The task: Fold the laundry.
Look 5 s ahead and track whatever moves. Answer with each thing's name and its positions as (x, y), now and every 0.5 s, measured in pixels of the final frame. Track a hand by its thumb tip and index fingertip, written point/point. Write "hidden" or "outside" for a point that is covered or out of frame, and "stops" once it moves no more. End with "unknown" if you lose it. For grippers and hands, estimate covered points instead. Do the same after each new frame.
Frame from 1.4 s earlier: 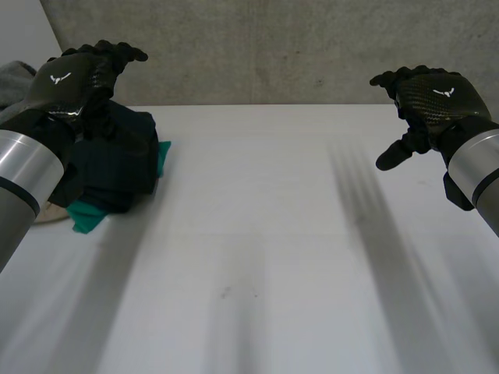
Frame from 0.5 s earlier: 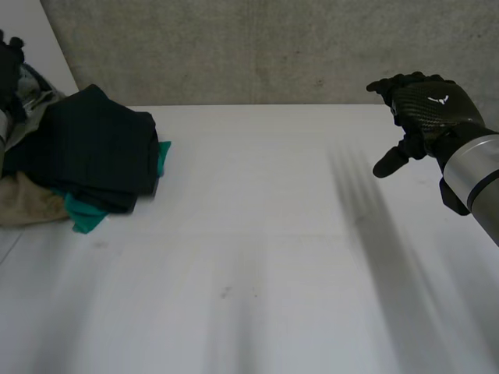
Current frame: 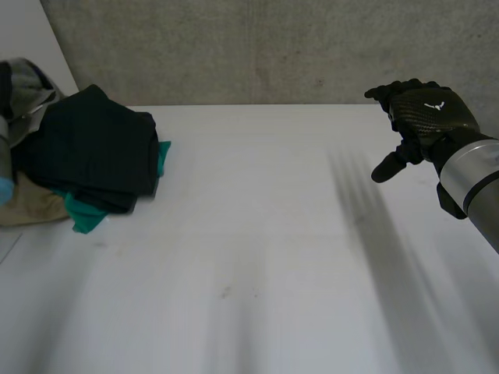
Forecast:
gray towel: (20, 100) (80, 128) (141, 156) (190, 171) (221, 172) (254, 214) (259, 219) (287, 219) (325, 226) (315, 232) (327, 225)
left robot hand: (8, 115)/(6, 70) (47, 132)/(57, 79) (86, 148)/(108, 89) (140, 140)/(163, 87) (208, 105)/(216, 74) (201, 151)/(215, 90) (225, 197)/(243, 157) (274, 225)/(288, 207) (288, 228)/(298, 192) (234, 255)/(255, 189) (245, 280)/(262, 224)
right robot hand: (374, 178)/(365, 95) (359, 206)/(340, 126) (343, 234)/(315, 157) (339, 246)/(308, 172) (352, 236)/(326, 163) (363, 232)/(339, 159) (336, 244)/(322, 199) (322, 216)/(312, 190) (349, 175)/(332, 132) (358, 229)/(342, 167) (351, 239)/(346, 199)

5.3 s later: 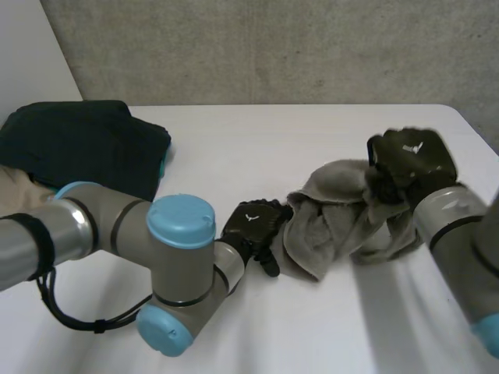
gray towel: (347, 214) (348, 217) (351, 212) (342, 206) (314, 165) (302, 112) (307, 150) (312, 187) (331, 147) (321, 180) (288, 184)
left robot hand: (275, 273)/(291, 217) (280, 262)/(290, 209) (286, 246)/(292, 207) (262, 202)/(262, 181) (215, 108)/(215, 90) (210, 67)/(218, 43) (198, 144)/(217, 105) (186, 222)/(216, 167) (201, 204)/(212, 162) (177, 162)/(181, 145) (179, 161)/(183, 141)
right robot hand: (375, 189)/(371, 164) (371, 172)/(366, 153) (373, 157)/(368, 141) (379, 168)/(371, 151) (387, 132)/(378, 113) (396, 55)/(392, 36) (389, 104)/(383, 87) (382, 153)/(373, 139) (373, 59)/(361, 41) (399, 103)/(390, 84) (384, 159)/(377, 141)

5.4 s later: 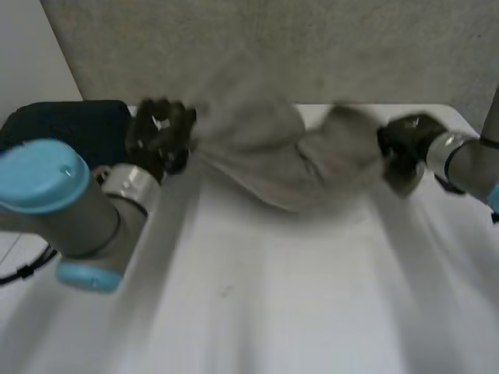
gray towel: (288, 144) (299, 173) (304, 188) (300, 179) (310, 113) (320, 47) (291, 142) (295, 196) (296, 200) (300, 209) (312, 244)
left robot hand: (184, 162)/(190, 143) (195, 183)/(199, 164) (196, 191)/(201, 171) (185, 179)/(190, 159) (175, 97)/(180, 80) (166, 14)/(170, 2) (184, 187)/(195, 168) (175, 247)/(193, 215) (164, 250)/(187, 209) (168, 243)/(180, 224) (181, 267)/(196, 249)
right robot hand: (391, 166)/(383, 149) (392, 221)/(381, 185) (392, 246)/(381, 207) (391, 226)/(382, 207) (430, 118)/(425, 104) (470, 9)/(469, 0) (412, 174)/(400, 157) (413, 252)/(395, 231) (420, 254)/(399, 233) (432, 260)/(408, 238) (445, 256)/(420, 239)

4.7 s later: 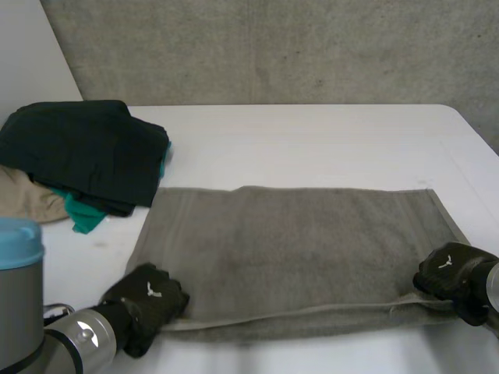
gray towel: (300, 261) (320, 232) (321, 221) (344, 224) (357, 226) (324, 226) (307, 233) (304, 236) (283, 240) stops
left robot hand: (154, 340)/(178, 316) (200, 218)/(208, 203) (209, 185)/(228, 143) (195, 201)/(218, 143) (181, 212)/(206, 142) (181, 207)/(207, 132) (213, 211)/(242, 135) (232, 221)/(259, 144) (214, 221)/(238, 144) (230, 239)/(255, 167) (245, 246)/(275, 173)
right robot hand: (457, 308)/(420, 287) (437, 222)/(420, 206) (430, 184)/(415, 142) outside outside (338, 194)/(303, 160) (342, 236)/(302, 191) (350, 238)/(320, 200) (294, 247)/(249, 187) (318, 243)/(285, 181) (325, 258)/(306, 192)

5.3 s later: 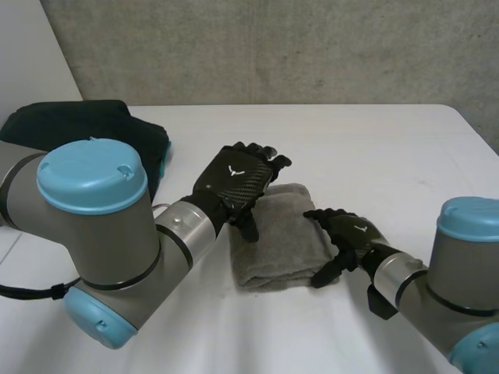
gray towel: (284, 238) (285, 237) (405, 171) (483, 163) (490, 167) stops
dark green shorts: (87, 154) (87, 154) (87, 154) (87, 154) (87, 154) (89, 155) (115, 162) (221, 194) (327, 226) (329, 232) (327, 232)
left robot hand: (253, 239)/(290, 163) (253, 241)/(288, 165) (271, 225)/(311, 144) (304, 239)/(353, 154) (284, 219)/(326, 129) (186, 121)/(199, 31) (95, 157)/(110, 130) (161, 202)/(191, 158) (228, 246)/(272, 185) (244, 280)/(267, 245) (213, 230)/(232, 193)
right robot hand: (314, 283)/(304, 214) (308, 245)/(300, 212) (421, 171)/(425, 145) (496, 171)/(497, 150) outside (399, 171)/(373, 94) (364, 258)/(322, 186) (385, 244)/(357, 168) (406, 231)/(392, 150) (406, 242)/(387, 164) (409, 233)/(387, 156)

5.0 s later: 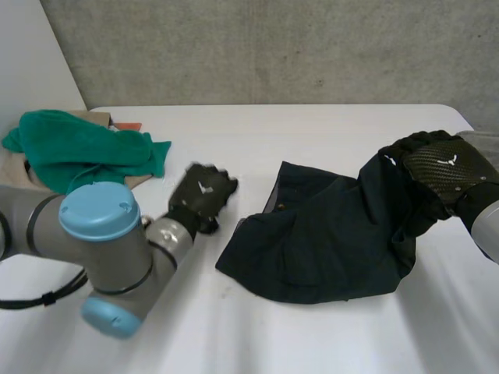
dark green shorts: (327, 232) (327, 235) (306, 226) (285, 216) (285, 230) (285, 230) (285, 212) (296, 117) (300, 142) (298, 152) (296, 162)
left robot hand: (213, 230)/(232, 193) (229, 282)/(253, 249) (280, 249)/(309, 195) (330, 217)/(365, 140) (222, 210)/(239, 136) (207, 314)/(218, 259) (208, 249)/(221, 218) outside (205, 44)/(196, 0) (225, 117)/(226, 73) (246, 190)/(256, 147)
right robot hand: (409, 233)/(387, 156) (403, 244)/(382, 169) (417, 234)/(396, 157) (431, 224)/(410, 145) (396, 235)/(364, 155) (366, 273)/(338, 218) (366, 239)/(343, 212) (441, 12)/(430, 0) (383, 82)/(382, 0) (388, 132)/(378, 69) (393, 182)/(373, 138)

